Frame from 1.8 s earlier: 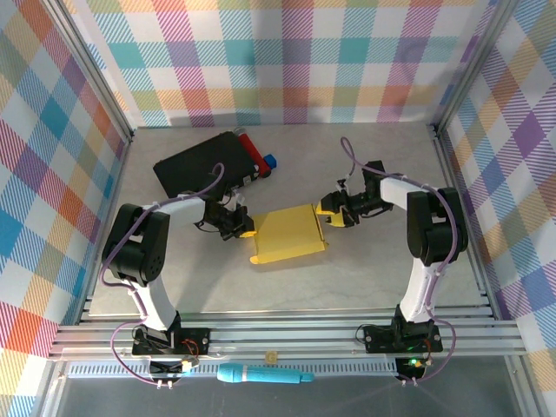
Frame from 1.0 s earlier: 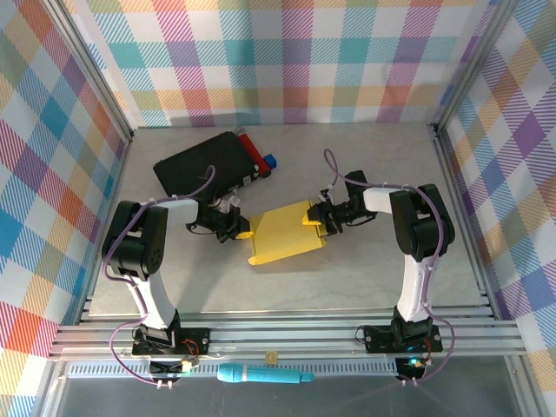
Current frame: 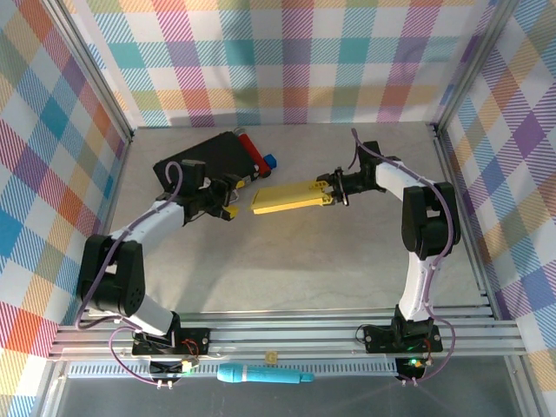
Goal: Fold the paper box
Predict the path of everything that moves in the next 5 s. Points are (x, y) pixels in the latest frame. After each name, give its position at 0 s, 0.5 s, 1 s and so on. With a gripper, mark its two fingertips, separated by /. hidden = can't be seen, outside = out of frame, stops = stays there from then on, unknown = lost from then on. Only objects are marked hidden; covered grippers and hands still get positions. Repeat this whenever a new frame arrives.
yellow paper box: (289, 197) (290, 194) (290, 192) (288, 192) (280, 208) (274, 216) (272, 217) stops
robot's left gripper: (238, 207)/(243, 186) (258, 204)/(258, 182) (268, 197)/(266, 186) (266, 196)/(264, 187) (251, 213)/(250, 204) (247, 226)/(247, 217) (245, 227)/(245, 219) (245, 226)/(245, 218) (245, 226)/(245, 218) (244, 225)/(244, 216) (238, 228)/(237, 219)
robot's right gripper: (310, 189)/(313, 198) (311, 186)/(313, 196) (312, 181)/(314, 191) (316, 177)/(320, 195) (328, 180)/(333, 201) (328, 180)/(334, 187) (311, 212)/(317, 208) (308, 208)/(312, 205) (310, 207)/(310, 206) (308, 205)/(308, 205) (306, 204)/(307, 204)

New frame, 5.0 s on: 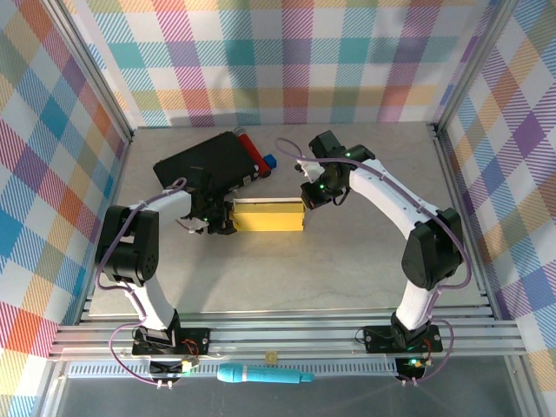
robot's left gripper: (238, 228)/(237, 219) (240, 226)/(240, 219) (241, 225)/(240, 218) (229, 239)/(233, 214) (213, 200)/(219, 196) (232, 202)/(240, 202) (234, 203)/(238, 204) stops
robot's right gripper: (306, 204)/(307, 204) (305, 205)/(306, 205) (307, 209)/(307, 208) (307, 204)/(308, 204) (307, 204)/(308, 204) (307, 204)/(308, 204) (307, 204)/(308, 204) (307, 204)/(308, 204) (307, 205)/(308, 204) (306, 206)/(310, 205) (309, 186)/(321, 196)

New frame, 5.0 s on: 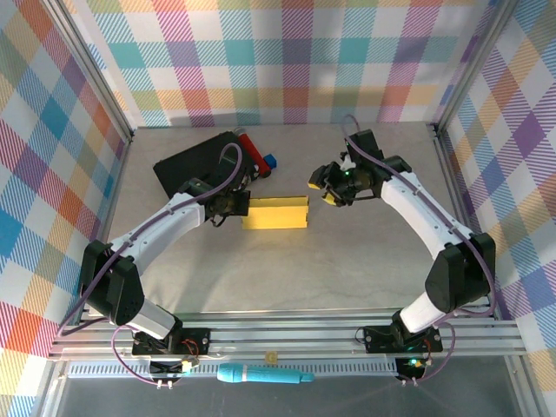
yellow paper box: (275, 213) (275, 213) (275, 213) (275, 212) (275, 212) (275, 212) (275, 212) (279, 214) (286, 217) stops
robot's left gripper: (238, 204)/(238, 204) (239, 204)/(239, 204) (239, 205)/(239, 205) (232, 204)/(247, 204) (224, 214)/(236, 198) (239, 216)/(242, 204) (242, 209)/(243, 205) (241, 220)/(244, 211) (226, 245)/(235, 228) (132, 229)/(159, 202) (140, 239)/(170, 228)
robot's right gripper: (310, 186)/(321, 197) (303, 192)/(308, 213) (305, 196)/(307, 210) (305, 199)/(307, 208) (305, 200)/(307, 208) (305, 200)/(307, 208) (306, 205)/(307, 209) (309, 215)/(313, 223) (320, 228)/(340, 247) (377, 207)/(410, 216) (366, 219)/(396, 218)

